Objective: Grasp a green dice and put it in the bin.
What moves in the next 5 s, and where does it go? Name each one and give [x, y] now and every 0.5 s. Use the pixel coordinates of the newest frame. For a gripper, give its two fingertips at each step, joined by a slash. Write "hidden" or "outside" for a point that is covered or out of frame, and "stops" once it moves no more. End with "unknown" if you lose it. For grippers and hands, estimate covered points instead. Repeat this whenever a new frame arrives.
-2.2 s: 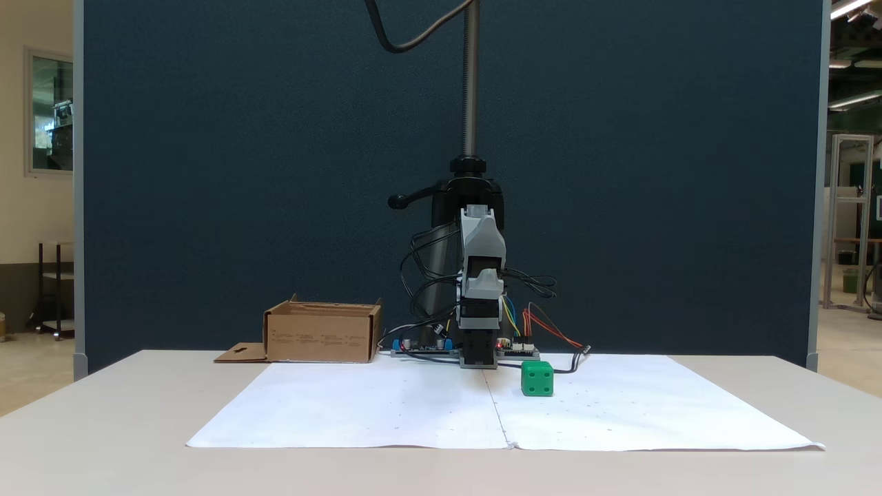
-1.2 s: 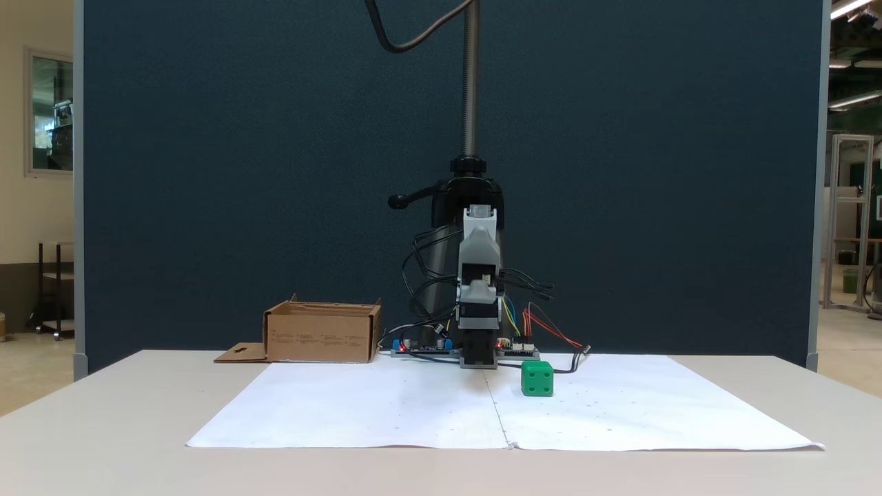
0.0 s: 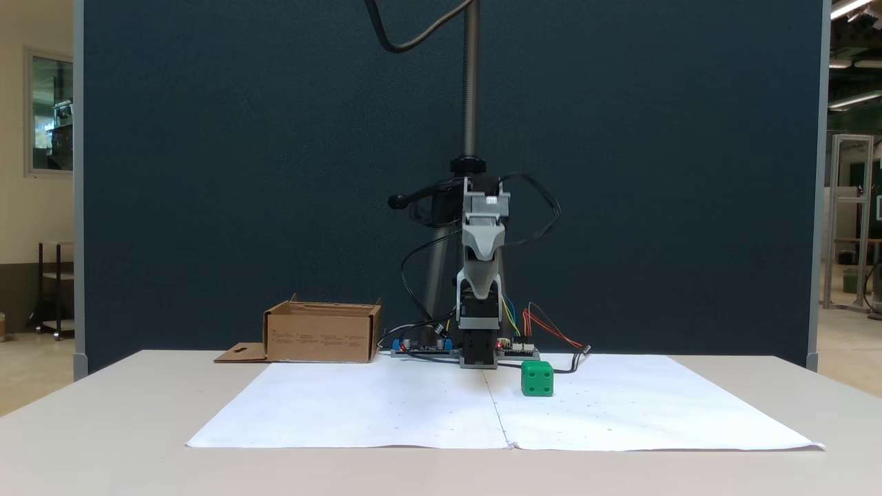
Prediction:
gripper: [491, 226]/[489, 263] [495, 244]/[494, 264] [507, 244]/[509, 262] [528, 264]/[526, 276] [539, 278]/[539, 290] [550, 298]/[548, 307] [555, 322]/[551, 327] [557, 332]/[553, 337] [559, 338]/[555, 342] [560, 354]/[555, 355] [566, 379]/[561, 376]

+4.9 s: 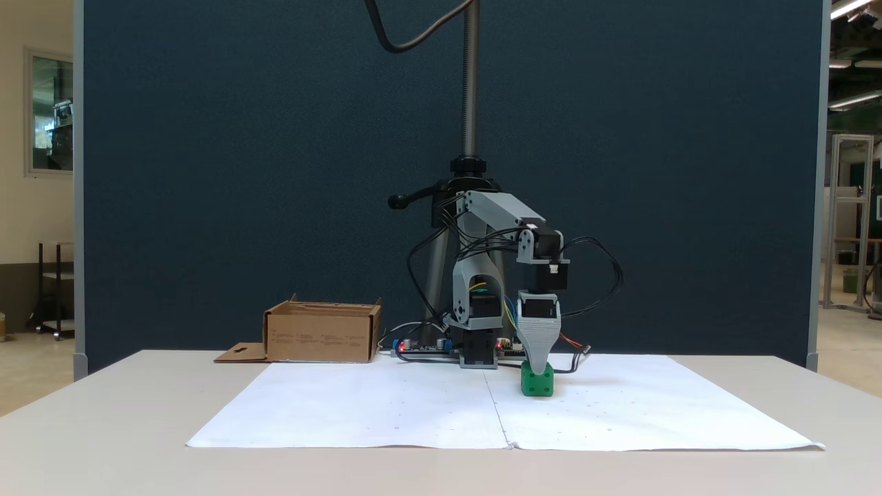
green dice: [537, 379] [537, 379] [537, 379] [537, 379] [537, 379] [544, 362] [519, 307] [445, 284] [368, 263] hidden hidden
gripper: [565, 372]/[559, 371] [567, 388]/[561, 384] [567, 394]/[561, 389] [561, 398]/[557, 392] [562, 399]/[559, 396] [566, 378]/[565, 379] [539, 312]/[539, 316] [383, 277]/[396, 285] [303, 255]/[320, 263] [301, 290]/[318, 294] [288, 298]/[309, 305]

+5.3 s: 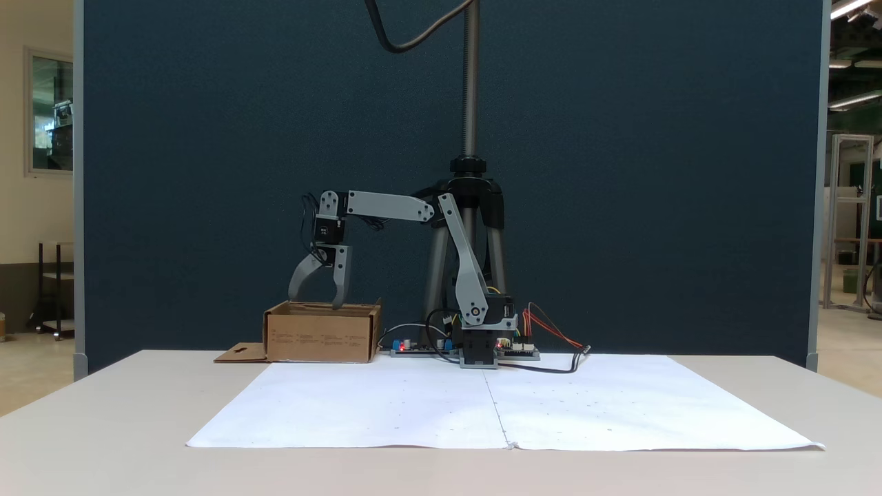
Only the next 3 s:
gripper: [272, 291]/[304, 303] [277, 222]/[309, 250] [418, 196]/[428, 236] [469, 185]/[470, 232] [481, 215]/[481, 262] [494, 273]/[493, 317] [492, 264]/[492, 310]

